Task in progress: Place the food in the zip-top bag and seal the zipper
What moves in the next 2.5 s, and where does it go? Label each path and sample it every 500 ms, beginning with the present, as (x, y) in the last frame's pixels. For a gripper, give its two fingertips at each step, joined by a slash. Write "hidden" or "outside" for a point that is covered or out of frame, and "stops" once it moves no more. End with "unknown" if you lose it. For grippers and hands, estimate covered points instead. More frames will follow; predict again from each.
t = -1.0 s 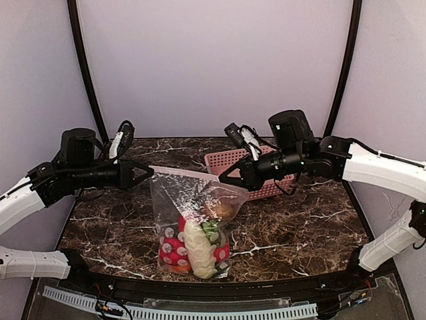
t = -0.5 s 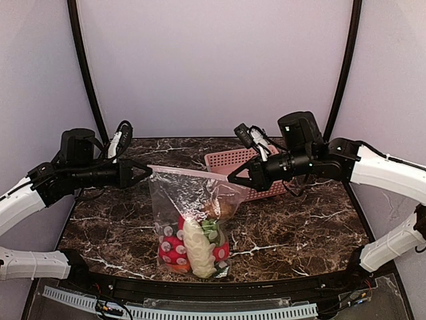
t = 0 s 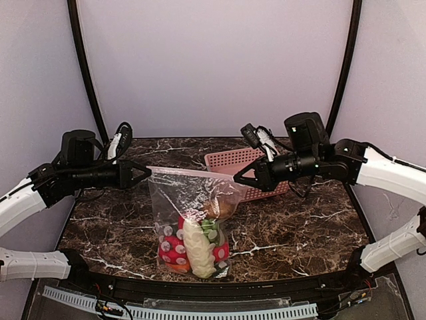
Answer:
clear zip-top bag: (194, 221) (192, 219) (190, 218) (186, 219) (182, 221) (182, 221)
pale napa cabbage: (198, 249) (197, 246) (197, 242) (192, 233) (184, 222) (184, 222)
brown potato: (218, 209) (214, 207) (209, 204) (201, 201) (192, 199) (192, 199)
red toy pepper: (173, 250) (173, 249) (172, 248) (169, 244) (164, 238) (164, 238)
green leafy vegetable: (209, 230) (207, 227) (206, 223) (202, 219) (197, 216) (197, 216)
left gripper: (152, 171)/(152, 173) (150, 170)/(150, 173) (149, 169)/(149, 171) (150, 168)/(150, 171) (142, 167)/(141, 170) (122, 166)/(121, 169)
right gripper: (234, 177)/(234, 179) (239, 176)/(239, 179) (241, 176)/(241, 180) (244, 174)/(244, 177) (263, 166)/(264, 170) (290, 163)/(292, 166)

